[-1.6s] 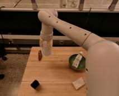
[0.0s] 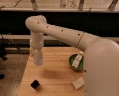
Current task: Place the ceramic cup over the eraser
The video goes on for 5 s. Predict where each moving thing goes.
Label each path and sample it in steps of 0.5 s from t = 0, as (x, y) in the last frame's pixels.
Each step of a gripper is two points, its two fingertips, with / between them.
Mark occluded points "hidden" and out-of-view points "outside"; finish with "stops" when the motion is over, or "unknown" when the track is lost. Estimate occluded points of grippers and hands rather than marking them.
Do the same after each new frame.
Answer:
white ceramic cup: (38, 58) (37, 60) (36, 63) (35, 66) (34, 68) (33, 71) (33, 72) (33, 74) (32, 79) (31, 81) (31, 82)
robot's right gripper: (37, 59)/(36, 59) (36, 62)/(35, 62) (35, 64)/(34, 64) (33, 67)/(32, 66) (32, 69)/(31, 69) (31, 71)/(30, 71) (32, 73)/(29, 73) (33, 76)/(29, 76) (30, 81)/(27, 81) (29, 84)/(25, 83) (28, 85)/(24, 85)

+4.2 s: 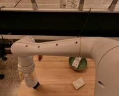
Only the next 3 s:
white ceramic cup: (31, 80) (31, 82) (31, 82) (32, 82) (33, 83) (34, 84) (38, 87)
robot's right gripper: (30, 82)/(26, 82) (28, 84)/(25, 84) (28, 86)/(25, 85) (29, 86)/(25, 86) (34, 87)/(21, 86) (37, 87)/(21, 86) (38, 86)/(22, 85)

